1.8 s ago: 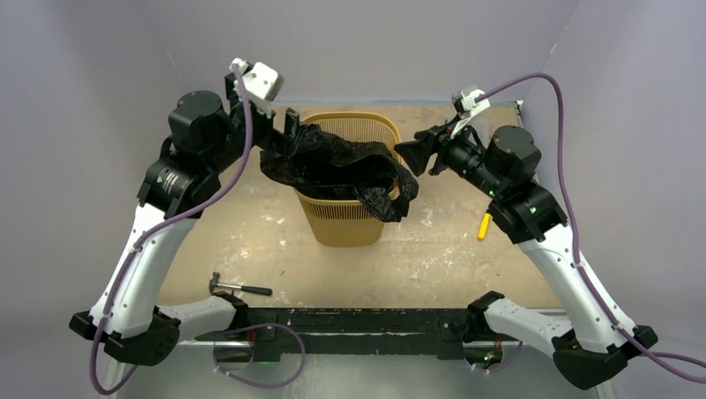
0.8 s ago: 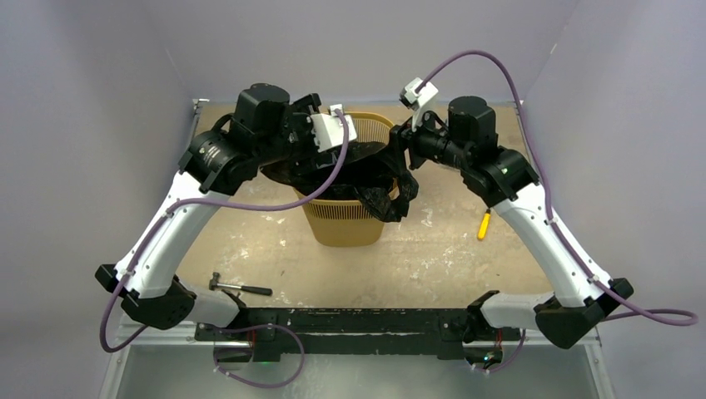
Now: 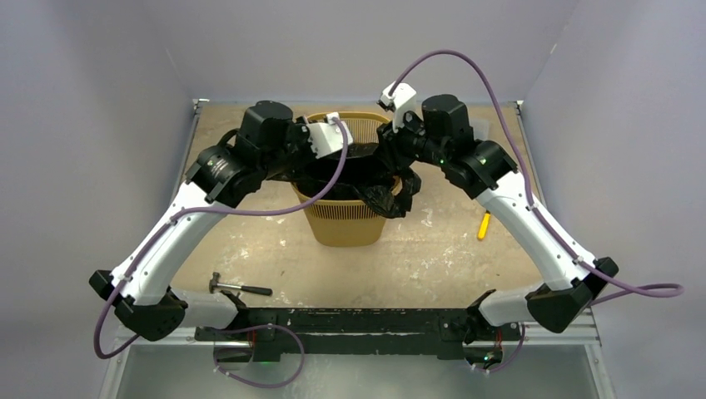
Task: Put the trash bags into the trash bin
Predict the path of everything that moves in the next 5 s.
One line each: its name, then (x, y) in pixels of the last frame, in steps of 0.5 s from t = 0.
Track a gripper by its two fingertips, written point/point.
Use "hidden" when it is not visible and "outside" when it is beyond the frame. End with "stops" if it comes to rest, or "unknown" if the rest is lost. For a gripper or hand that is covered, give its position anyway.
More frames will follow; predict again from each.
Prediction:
robot's left gripper: (308, 140)/(310, 143) (311, 131)/(312, 132) (302, 121)/(303, 121) (297, 118)/(299, 119) (297, 114)/(298, 115) (297, 112)/(302, 114) (284, 95)/(308, 117) (337, 120)/(346, 150) (322, 127)/(325, 138) (316, 117)/(317, 118) (322, 126)/(322, 127)
robot's right gripper: (375, 151)/(384, 143) (370, 152)/(385, 138) (372, 153)/(388, 139) (370, 154)/(381, 144) (373, 154)/(384, 143) (377, 141)/(377, 141) (383, 129)/(383, 129) (386, 124)/(386, 124) (383, 125)/(383, 125) (377, 130)/(383, 126) (372, 147)/(391, 133)

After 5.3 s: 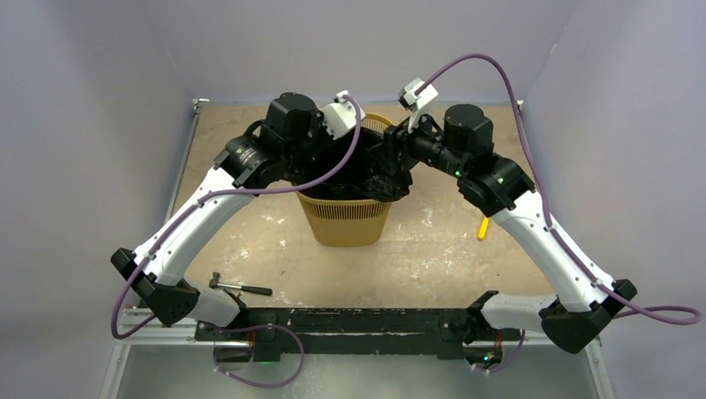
robot's left gripper: (319, 129)/(320, 130) (311, 124)/(312, 125) (307, 120)/(308, 122) (319, 127)/(320, 128) (313, 104)/(315, 104) (320, 121)/(322, 121) (302, 141)/(303, 141) (280, 116)/(291, 121) (287, 122)/(298, 128) (291, 123)/(296, 126) (298, 122)/(299, 123)
robot's right gripper: (370, 149)/(389, 133) (373, 144)/(391, 130) (383, 136)/(387, 133) (392, 134)/(392, 134) (396, 94)/(396, 94) (396, 95)/(397, 95) (392, 131)/(393, 131) (393, 138)/(395, 136) (393, 146)/(410, 134) (399, 135)/(405, 131) (404, 127)/(404, 127)

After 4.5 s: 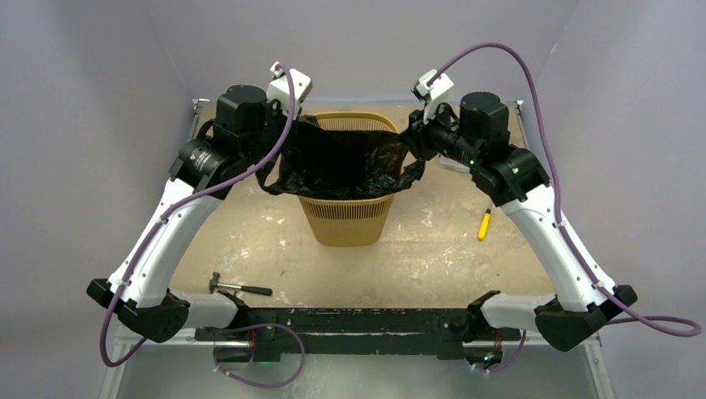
black trash bag: (340, 161) (341, 156) (342, 150) stops
robot's left gripper: (291, 124)/(295, 126) (299, 120)/(300, 121) (296, 111)/(297, 112) (306, 131)/(307, 132) (306, 135)/(307, 136) (292, 119)/(293, 120) (282, 105)/(288, 109) (278, 106)/(282, 108) (286, 127)/(292, 131) (272, 127)/(287, 133) (256, 109)/(281, 114)
robot's right gripper: (399, 134)/(403, 131) (405, 125)/(405, 125) (403, 106)/(403, 106) (402, 97)/(402, 97) (397, 84)/(398, 84) (399, 95)/(399, 95) (399, 98)/(399, 97) (401, 94)/(402, 93) (401, 109)/(401, 109) (403, 118)/(408, 116) (419, 100)/(437, 98)

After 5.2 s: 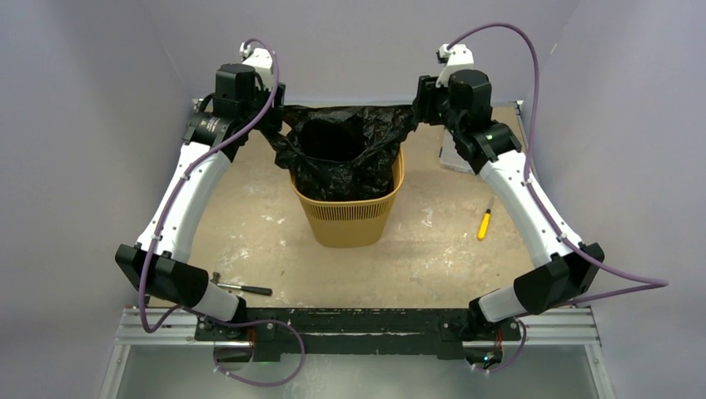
robot's left gripper: (254, 110)/(279, 114) (274, 115)/(292, 119) (268, 99)/(294, 105) (279, 113)/(289, 115) (287, 127)/(289, 128) (288, 139)/(293, 140) (263, 112)/(288, 115) (247, 107)/(278, 106) (246, 130)/(273, 127) (263, 143)/(285, 139) (273, 140)/(283, 138)
robot's right gripper: (415, 102)/(436, 99) (412, 101)/(429, 99) (407, 106)/(423, 103) (407, 110)/(424, 110) (408, 127)/(410, 127) (412, 135)/(414, 135) (425, 115)/(440, 116) (399, 131)/(411, 131) (379, 131)/(394, 131) (379, 130)/(394, 131) (379, 134)/(384, 135)

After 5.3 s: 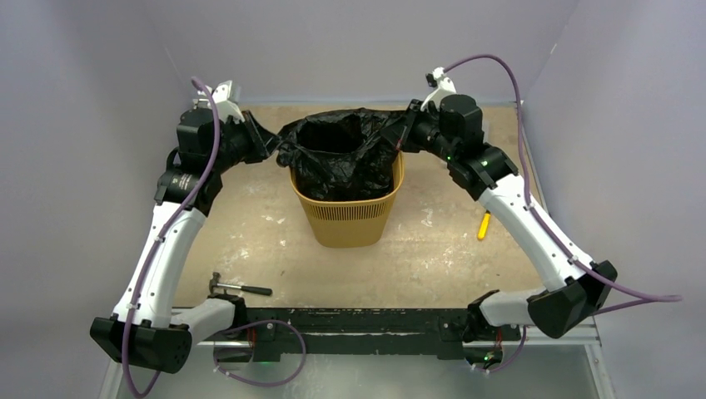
black trash bag: (341, 152) (343, 153) (351, 152) (361, 150) stops
yellow trash bin: (346, 179) (346, 179) (353, 178) (361, 176) stops
robot's left gripper: (279, 138)/(281, 138) (282, 144)/(283, 144) (276, 153)/(287, 151) (288, 147)/(297, 140) (314, 125)/(324, 121) (317, 106)/(330, 106) (337, 133)/(351, 135) (335, 124)/(350, 127) (329, 130)/(342, 133) (324, 139)/(325, 139) (318, 132)/(320, 132)
robot's right gripper: (382, 130)/(382, 130) (391, 151)/(391, 151) (396, 185)/(396, 185) (389, 188)/(389, 188) (386, 194)/(386, 194) (386, 191)/(386, 191) stops

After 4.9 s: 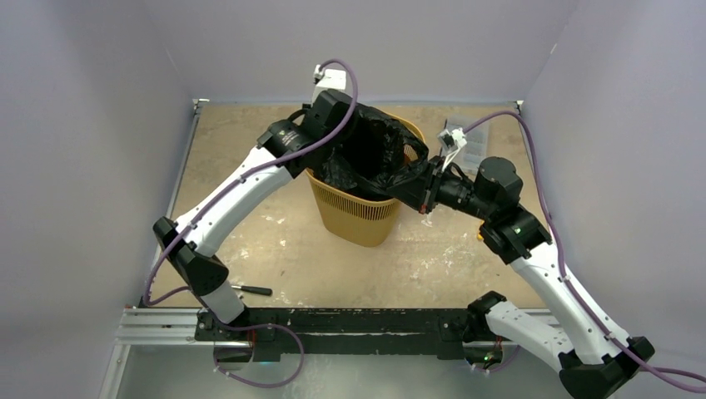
robot's left gripper: (323, 131)/(324, 131) (315, 134)/(317, 134) (319, 133)/(320, 133) (319, 140)/(320, 140) (320, 148)/(321, 148) (316, 149)/(317, 149) (312, 161)/(313, 161) (302, 169)/(303, 169) (308, 173)/(310, 173) (294, 178)/(308, 176) (269, 173)/(293, 168)
robot's right gripper: (388, 189)/(388, 189) (384, 187)/(384, 187) (387, 190)/(387, 190) (389, 199)/(389, 199) (391, 202)/(391, 202) (391, 211)/(391, 211) (388, 215)/(388, 215) (388, 220)/(388, 220) (389, 212)/(391, 211) (404, 216)/(417, 210) (423, 167)/(443, 165)

